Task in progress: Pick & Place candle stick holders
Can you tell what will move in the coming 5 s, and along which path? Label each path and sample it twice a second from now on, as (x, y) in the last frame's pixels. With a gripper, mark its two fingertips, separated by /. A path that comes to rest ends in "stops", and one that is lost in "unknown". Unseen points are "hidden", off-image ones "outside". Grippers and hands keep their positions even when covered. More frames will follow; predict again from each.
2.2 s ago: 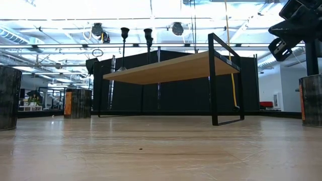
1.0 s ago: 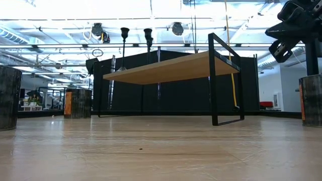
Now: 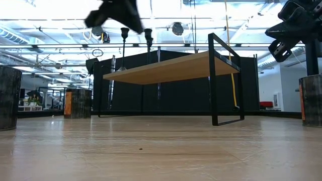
metal can with orange label: (78, 104) (78, 104) (78, 104) (78, 104) (78, 104) (78, 104) (76, 104) (73, 104) (71, 104) (67, 103) (61, 100)
robot's left gripper: (142, 34)/(143, 32) (87, 46)/(88, 46) (78, 50)/(83, 50) (70, 67)/(80, 67) (71, 84)/(80, 85) (80, 90)/(89, 90) (70, 90)/(80, 90) (63, 88)/(71, 90) (64, 93)/(71, 95) (64, 99)/(67, 100) (66, 97)/(66, 97)
robot's right gripper: (266, 32)/(266, 32) (266, 32)/(266, 32) (266, 32)/(266, 32) (263, 34)/(263, 34) (262, 35)/(262, 35) (262, 35)/(262, 35) (262, 35)/(262, 35) (262, 35)/(262, 35) (262, 35)/(262, 35) (260, 37)/(260, 37) (259, 37)/(259, 37)

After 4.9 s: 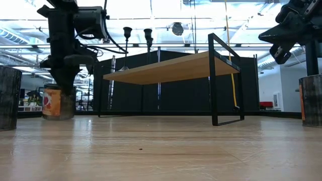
metal can with orange label: (59, 102) (69, 90) (101, 51) (132, 24) (165, 9) (172, 16) (166, 30) (162, 39) (161, 43) (160, 45) (160, 46)
robot's left gripper: (64, 100)/(64, 100) (79, 82)/(79, 82) (108, 37)/(108, 37) (137, 2)/(137, 2) outside outside (176, 17)/(176, 17) (171, 26)/(171, 26) (168, 29)/(168, 29) (170, 35)/(170, 35) (169, 36)/(170, 35)

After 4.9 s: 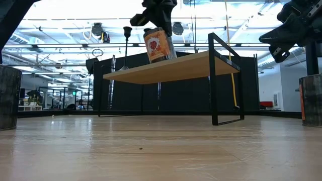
dark metal can: (2, 98) (2, 98) (2, 98) (2, 98) (2, 98) (2, 98) (2, 98) (2, 98) (2, 98) (3, 98) (18, 81)
robot's left gripper: (169, 36)/(170, 35) (169, 37)/(170, 36) (168, 38)/(175, 33) (173, 36)/(181, 29) (170, 8)/outside outside outside (2, 29)/(18, 30) outside/(0, 64) outside (5, 70)/(5, 70)

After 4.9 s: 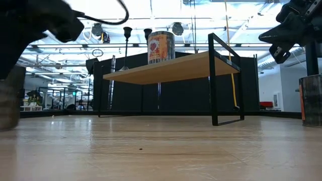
dark metal can: (5, 97) (70, 19) (126, 1) (143, 0) (147, 0) (147, 0) (140, 0) (134, 0) (131, 0) stops
robot's right gripper: (260, 38)/(260, 38) (253, 8)/(253, 8) outside outside outside outside outside outside outside outside outside

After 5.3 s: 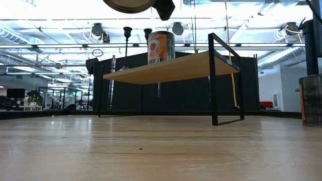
dark metal can: (130, 0) (130, 0) (138, 0) (146, 0) (151, 0) (156, 0) (156, 0) (157, 0) (172, 1) (190, 10) (190, 29)
robot's right gripper: outside outside outside outside outside outside outside outside outside (177, 2)/(181, 12) (181, 30)/(184, 36)

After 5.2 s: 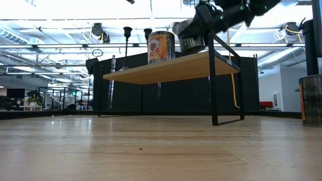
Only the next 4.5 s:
dark metal can: (190, 37) (188, 43) (186, 49) (185, 52) stops
robot's left gripper: (134, 3)/outside (128, 17)/(138, 10) (107, 27)/(115, 20) (96, 40)/(103, 33) (94, 42)/(101, 35) (96, 40)/(102, 33) (97, 39)/(103, 32) (97, 39)/(104, 31) (97, 39)/(104, 31) (99, 37)/(105, 29)
robot's right gripper: (178, 34)/(182, 43) (176, 44)/(179, 54) (172, 48)/(177, 58) (169, 49)/(174, 59) (168, 45)/(174, 55) (176, 19)/(180, 32) (192, 48)/(194, 50) (189, 54)/(190, 54) (188, 52)/(188, 52) (190, 49)/(190, 49)

